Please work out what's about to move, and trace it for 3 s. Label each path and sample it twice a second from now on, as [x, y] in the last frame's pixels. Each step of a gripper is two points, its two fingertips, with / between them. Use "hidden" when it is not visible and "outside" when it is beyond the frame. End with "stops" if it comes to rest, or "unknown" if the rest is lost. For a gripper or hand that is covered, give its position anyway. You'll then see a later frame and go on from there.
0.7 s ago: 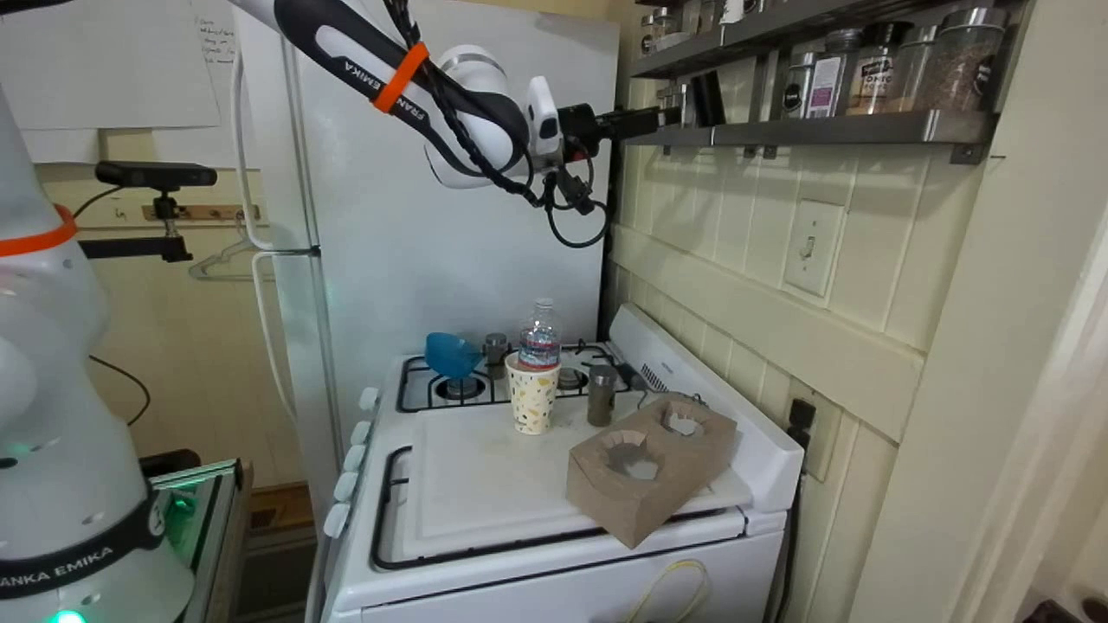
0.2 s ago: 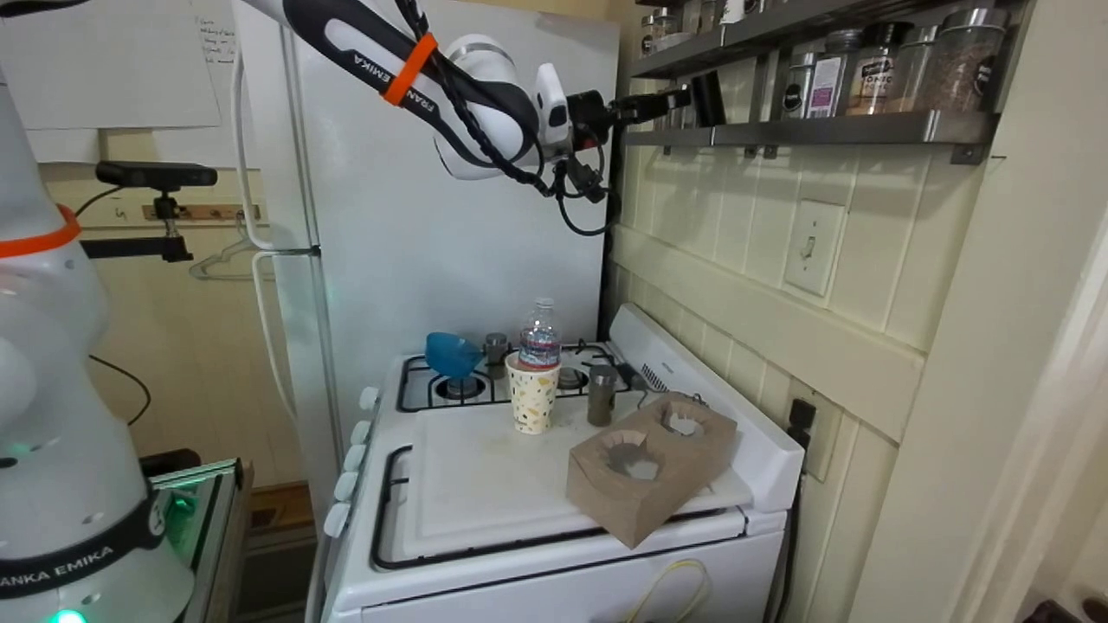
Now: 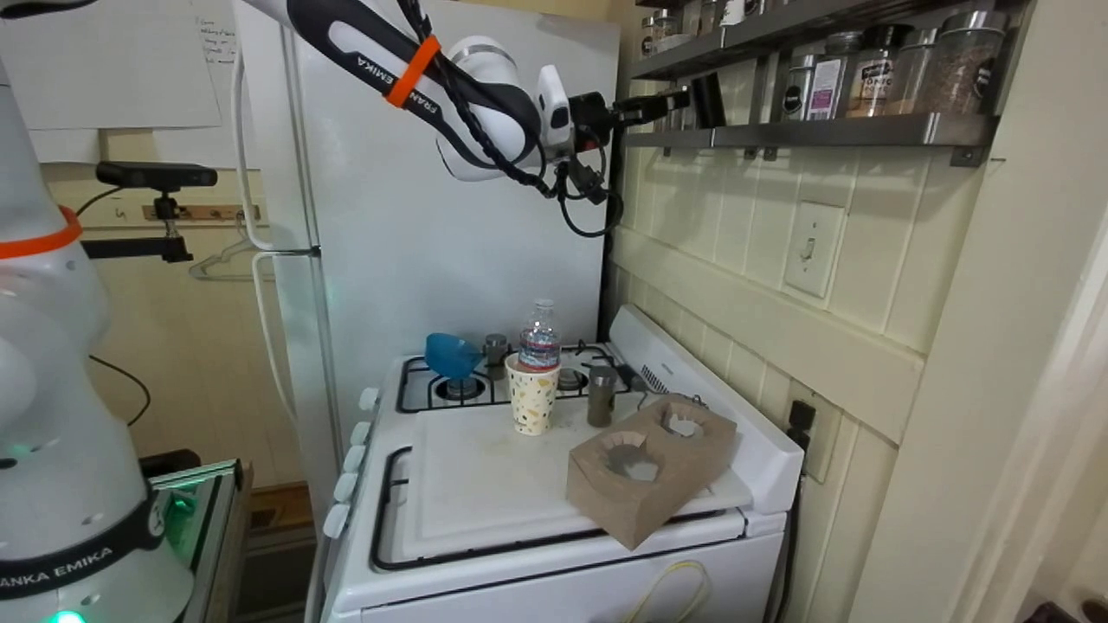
gripper: [686, 96]/[684, 96] [689, 91]/[689, 91] [695, 85]/[695, 85] [698, 85]/[698, 85] [703, 79]/[703, 79] [702, 82]/[701, 82] [664, 93]/[664, 93]

